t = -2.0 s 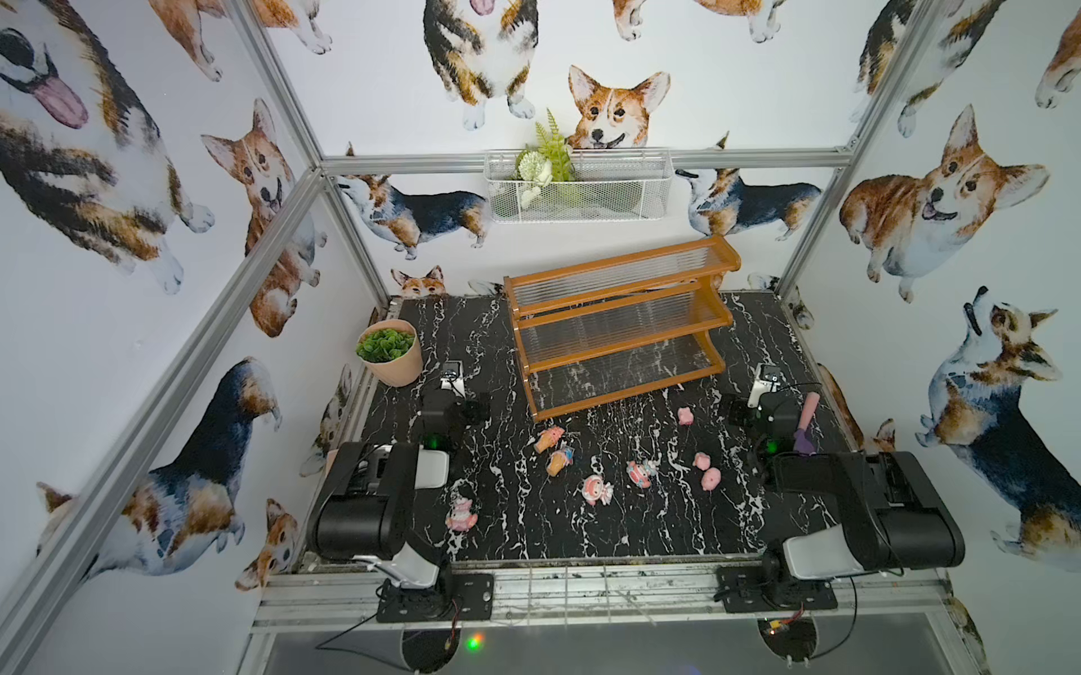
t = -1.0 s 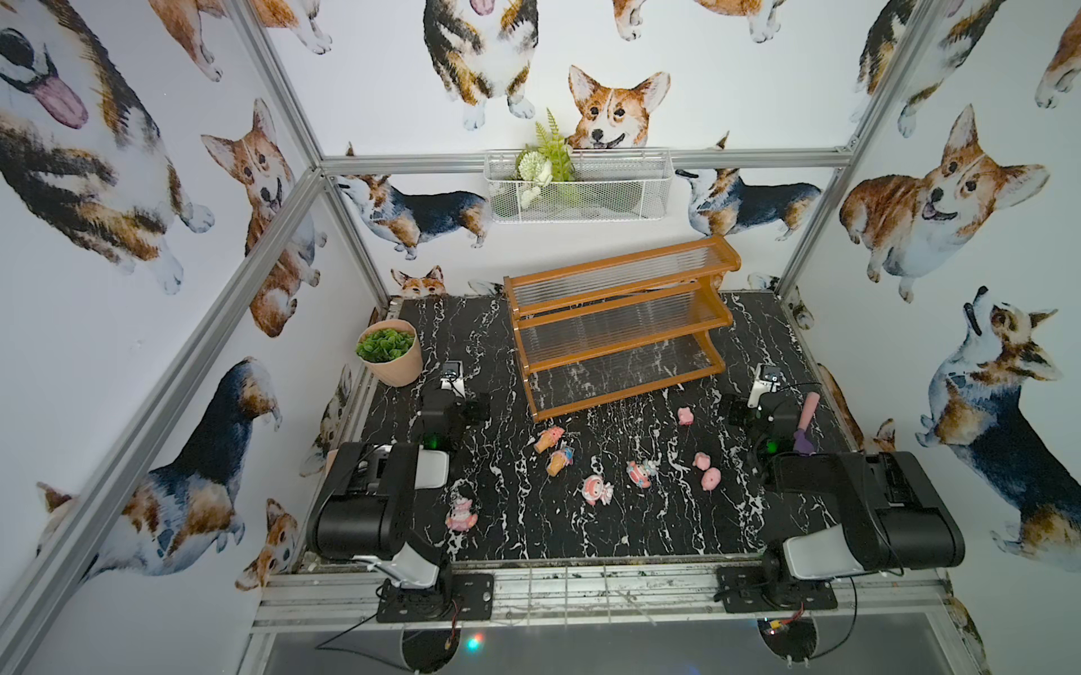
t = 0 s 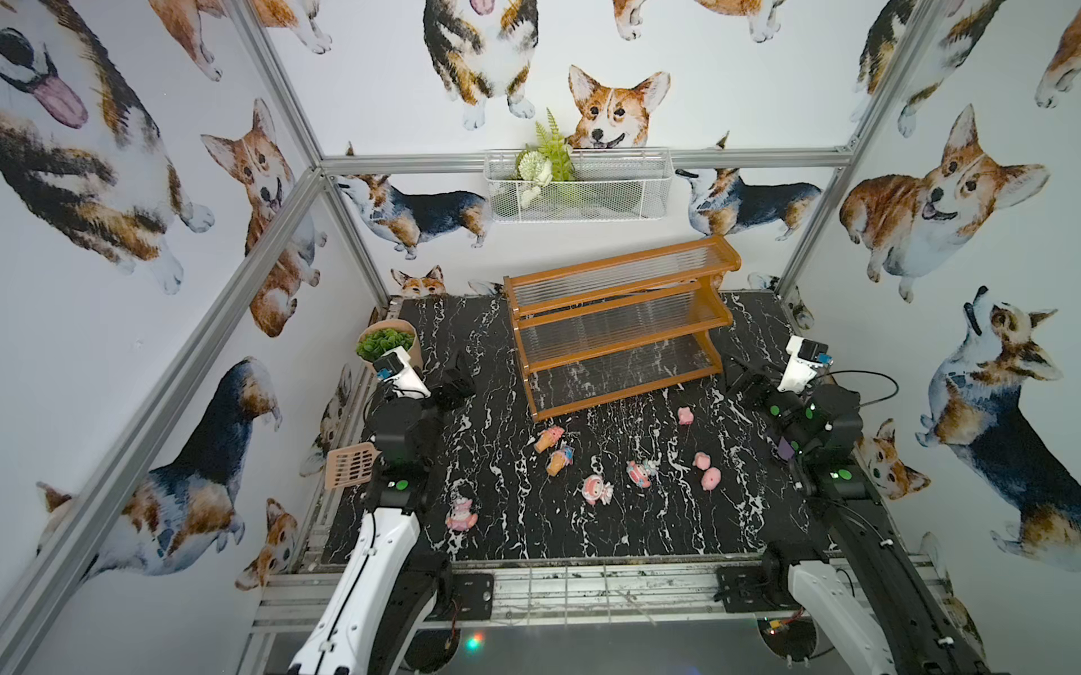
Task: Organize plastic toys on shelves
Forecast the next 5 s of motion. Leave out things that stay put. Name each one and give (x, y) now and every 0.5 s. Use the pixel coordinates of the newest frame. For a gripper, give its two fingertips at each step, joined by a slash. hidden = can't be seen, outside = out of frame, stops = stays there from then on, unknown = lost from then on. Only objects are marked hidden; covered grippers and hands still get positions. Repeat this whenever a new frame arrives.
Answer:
pink-haired doll figurine: (596, 489) (596, 489) (596, 489) (595, 490) (593, 493) (599, 481) (618, 452) (608, 403) (582, 345) (592, 285) (677, 261)
left gripper: (451, 370)/(471, 380) (489, 403)/(505, 417) (528, 436)/(539, 454) (548, 458)/(556, 477) (542, 462)/(549, 481) (550, 459)/(558, 476) (573, 444)/(578, 466) (568, 442)/(573, 463) (559, 440)/(564, 460) (550, 446)/(555, 464) (549, 447)/(554, 466)
right gripper: (728, 380)/(738, 361) (671, 415)/(680, 396) (615, 450)/(621, 430) (583, 480)/(588, 461) (589, 503)/(593, 486) (599, 491)/(603, 477) (618, 469)/(625, 459) (605, 421)/(612, 412) (577, 363)/(586, 355) (584, 302)/(592, 294) (666, 275)/(675, 267)

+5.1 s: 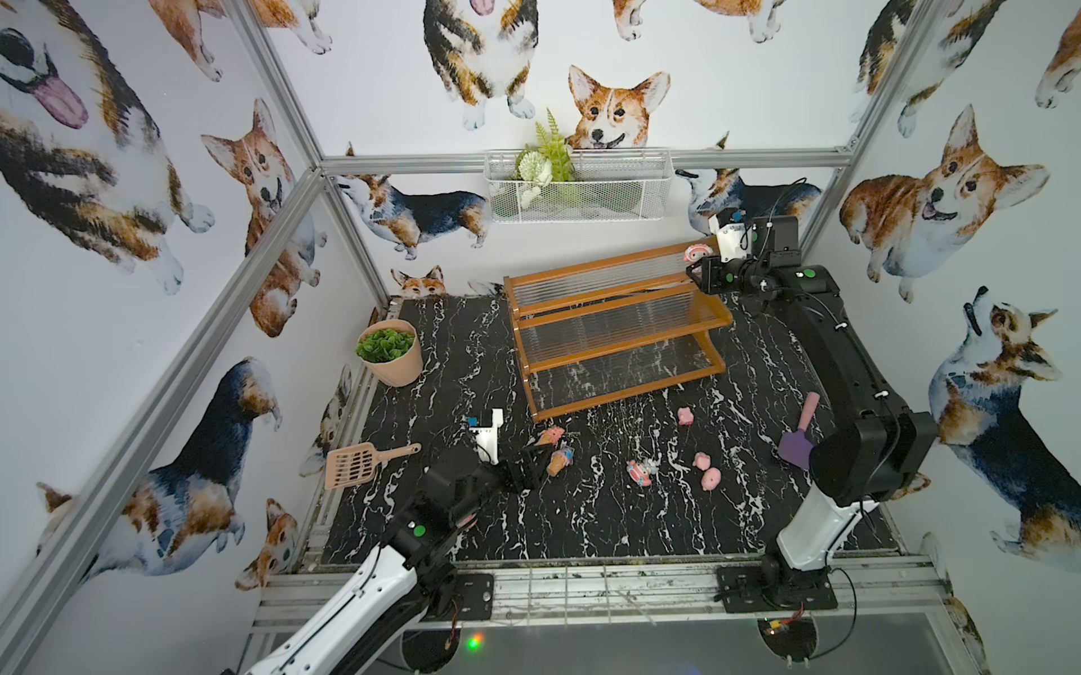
left gripper: (549, 447)/(554, 466) (549, 447)/(554, 466) (549, 447)/(554, 466) (549, 447)/(555, 465) (567, 449)/(570, 468) (627, 480)/(615, 503) (659, 470)/(649, 490) (651, 465)/(643, 486) (649, 464)/(640, 484) stops
right gripper: (686, 272)/(694, 263) (700, 263)/(707, 255) (696, 263)/(703, 254) (701, 272)/(708, 257) (715, 329)/(721, 307) (697, 450)/(708, 432) (691, 457)/(701, 440) stops

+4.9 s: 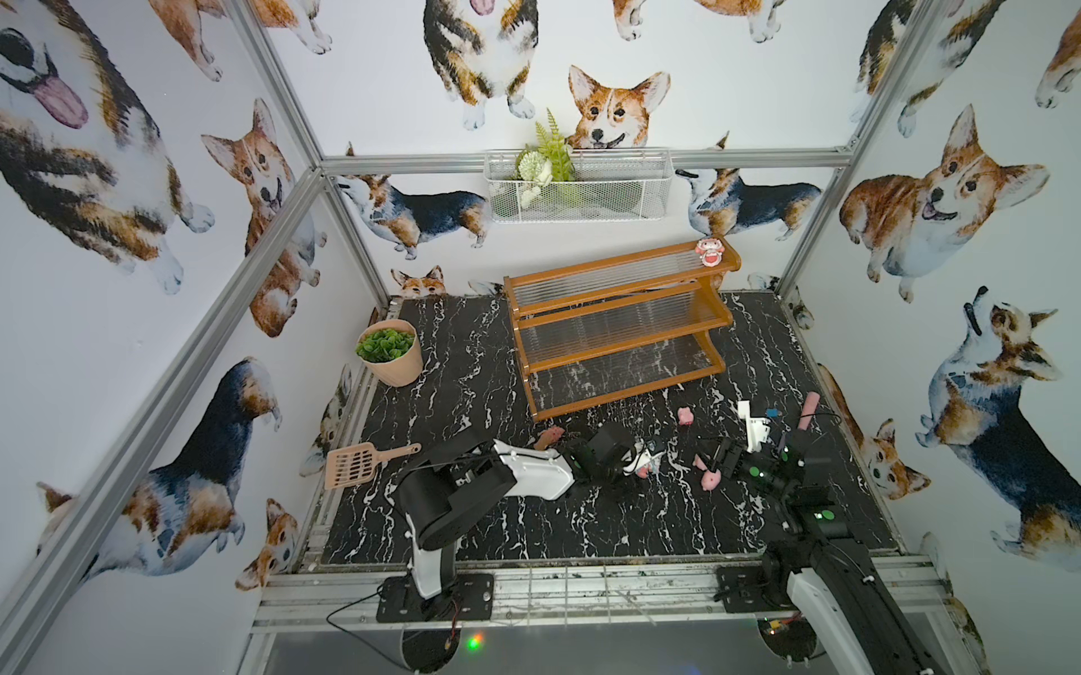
pink and white doll figurine: (642, 469) (640, 469) (630, 475) (618, 479) (610, 480) (608, 478) (608, 478) (610, 471) (626, 425) (650, 334) (644, 278)
left gripper: (645, 462)/(640, 478) (643, 462)/(637, 478) (631, 468)/(627, 485) (617, 471)/(616, 488) (608, 471)/(608, 488) (608, 469)/(608, 486) (608, 469)/(608, 486) (603, 458)/(606, 486) (580, 433)/(592, 466) (559, 428)/(567, 449) (556, 431)/(564, 449)
right gripper: (694, 457)/(704, 440) (693, 459)/(703, 442) (682, 467)/(690, 450) (650, 478)/(654, 460) (628, 480)/(631, 460) (615, 482)/(619, 466) (613, 483)/(615, 470) (614, 477)/(616, 467) (630, 435)/(634, 424) (652, 344)/(658, 335) (644, 286)/(651, 277)

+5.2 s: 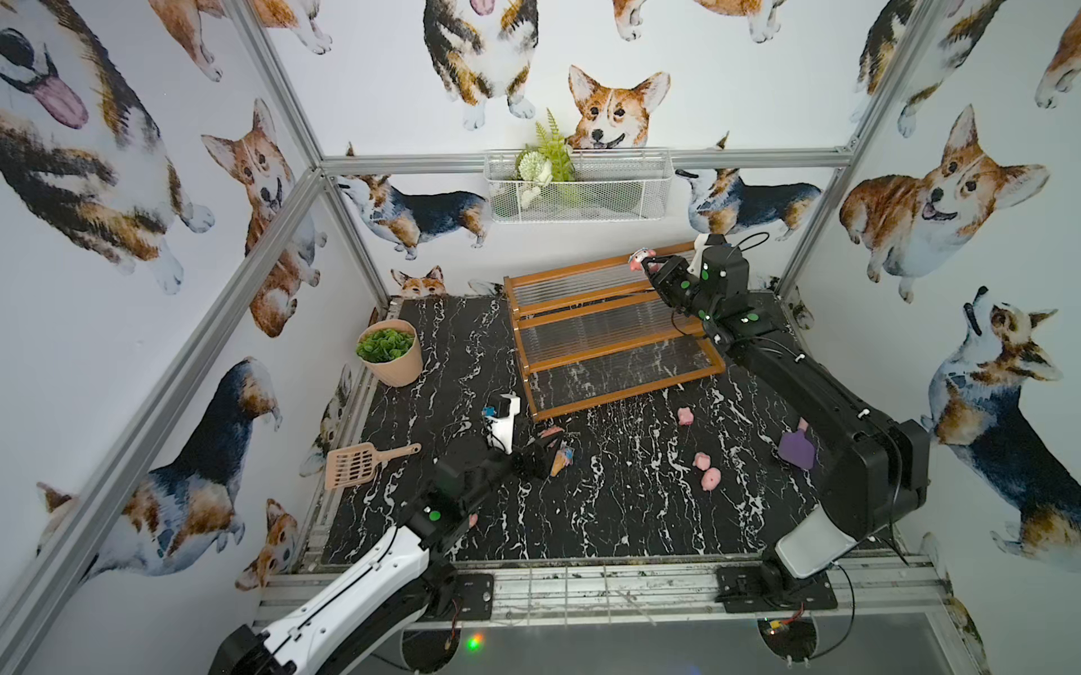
right gripper: (642, 267)/(649, 258) (638, 273)/(644, 262) (632, 270)/(637, 257) (636, 266)/(641, 253) (650, 263)/(657, 251) (633, 270)/(635, 256) (630, 273)/(631, 259) (632, 273)/(634, 260) (633, 274)/(635, 260) (658, 276)/(661, 259) (703, 270)/(709, 255)

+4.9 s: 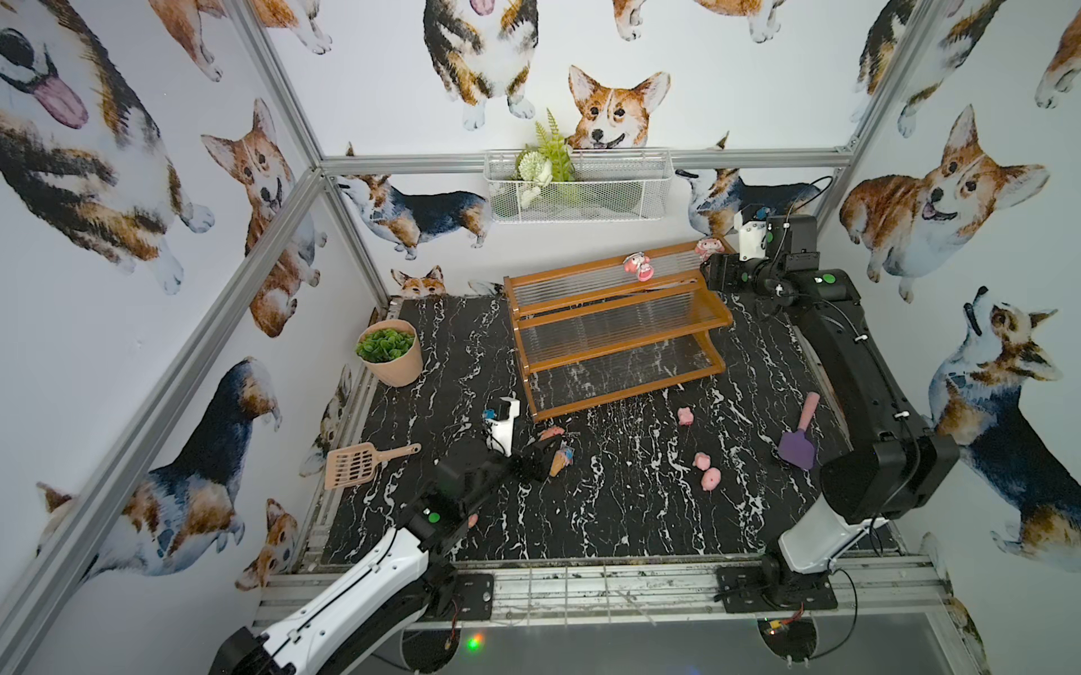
left gripper: (556, 432)/(562, 449) (556, 432)/(562, 449) (556, 432)/(562, 449) (556, 432)/(562, 449) (556, 432)/(562, 449) (556, 432)/(562, 449) (560, 436)/(565, 455) (564, 460)/(561, 483) (523, 482)/(509, 504) (486, 499)/(470, 517) (473, 507)/(456, 522)
right gripper: (701, 273)/(706, 258) (704, 267)/(709, 253) (702, 268)/(707, 254) (710, 267)/(715, 251) (722, 266)/(725, 249) (726, 264)/(729, 247) (715, 320)/(724, 301) (701, 436)/(713, 416) (687, 459)/(695, 440) (688, 466)/(695, 448) (689, 467)/(696, 449)

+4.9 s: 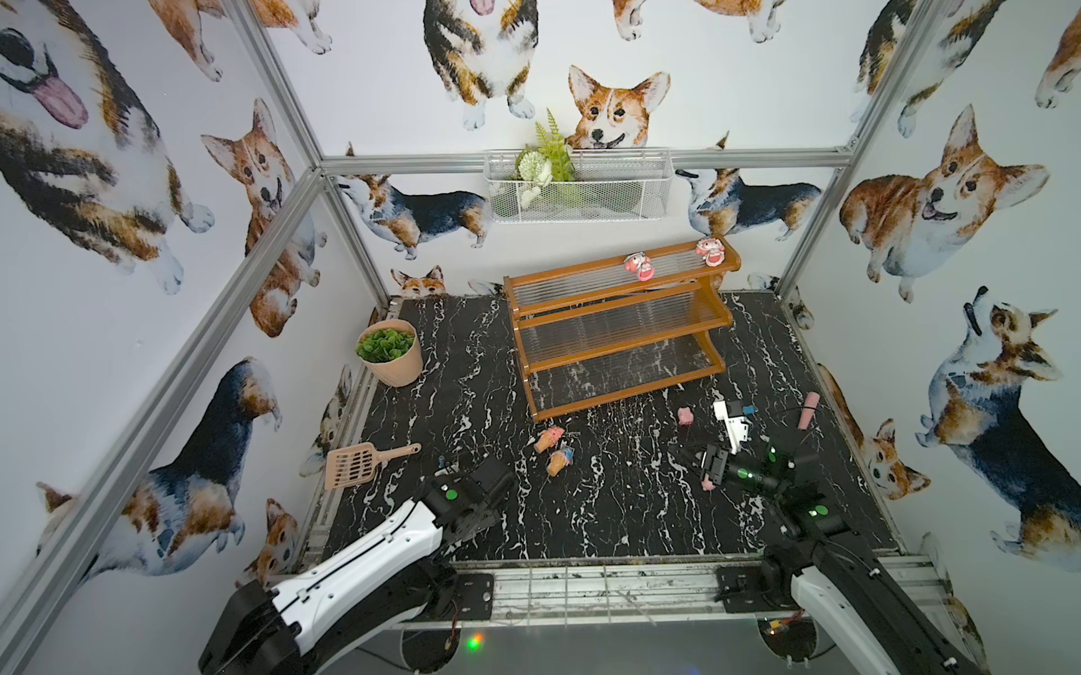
pink doll figurine: hidden hidden hidden (497, 510) (505, 510) (536, 492) (583, 453) (602, 437) (610, 431) (612, 423) (643, 408)
left gripper: (473, 506)/(454, 523) (478, 507)/(464, 520) (489, 504)/(475, 516) (499, 502)/(487, 512) (510, 501)/(499, 511) (538, 484)/(529, 495) (579, 443)/(580, 460) (595, 427)/(598, 446) (596, 422)/(601, 439) (565, 409)/(586, 415) (590, 429)/(590, 455)
right gripper: (689, 467)/(696, 449) (689, 467)/(696, 449) (689, 467)/(696, 449) (689, 467)/(696, 449) (689, 467)/(696, 449) (669, 467)/(677, 450) (639, 474)/(646, 457) (618, 464)/(624, 447) (603, 447)/(610, 431) (607, 435)/(611, 423) (637, 417)/(640, 407)

